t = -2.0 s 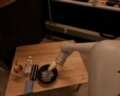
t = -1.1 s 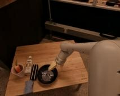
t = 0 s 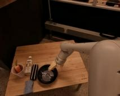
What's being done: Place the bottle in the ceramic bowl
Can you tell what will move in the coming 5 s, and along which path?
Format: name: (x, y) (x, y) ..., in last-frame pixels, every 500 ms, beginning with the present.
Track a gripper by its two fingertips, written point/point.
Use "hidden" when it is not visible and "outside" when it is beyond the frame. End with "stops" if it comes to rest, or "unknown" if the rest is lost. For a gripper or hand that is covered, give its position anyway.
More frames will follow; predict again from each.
robot's right gripper: (49, 70)/(59, 68) (50, 69)/(59, 67) (52, 57)/(61, 57) (52, 42)/(61, 43) (51, 41)/(60, 42) (45, 47)/(54, 47) (40, 47)/(50, 47) (34, 45)/(45, 45) (30, 48)/(41, 48) (27, 52)/(38, 52) (26, 55)/(37, 54)

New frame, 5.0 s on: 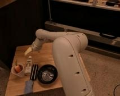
white labeled bottle: (29, 66) (29, 66) (29, 66) (29, 66) (29, 66) (29, 66) (29, 66) (30, 64) (33, 62) (36, 62) (40, 64)
black and white striped case: (34, 72) (34, 72) (34, 72) (34, 72) (34, 72) (34, 72) (35, 72) (37, 72) stops
robot's right gripper: (26, 55)/(37, 54) (26, 55)/(37, 54) (25, 56)/(37, 55) (22, 59)/(35, 58) (19, 63)/(32, 61) (22, 64)/(32, 63) (26, 64)/(29, 64) (30, 61)/(30, 61) (34, 58)/(35, 58) (35, 59)/(36, 59) (39, 61)/(40, 61)

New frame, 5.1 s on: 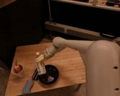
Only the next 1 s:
white labeled bottle: (41, 65) (47, 68) (49, 71)
robot's right gripper: (40, 61)/(41, 61) (44, 65)/(48, 64) (45, 69)/(51, 65)

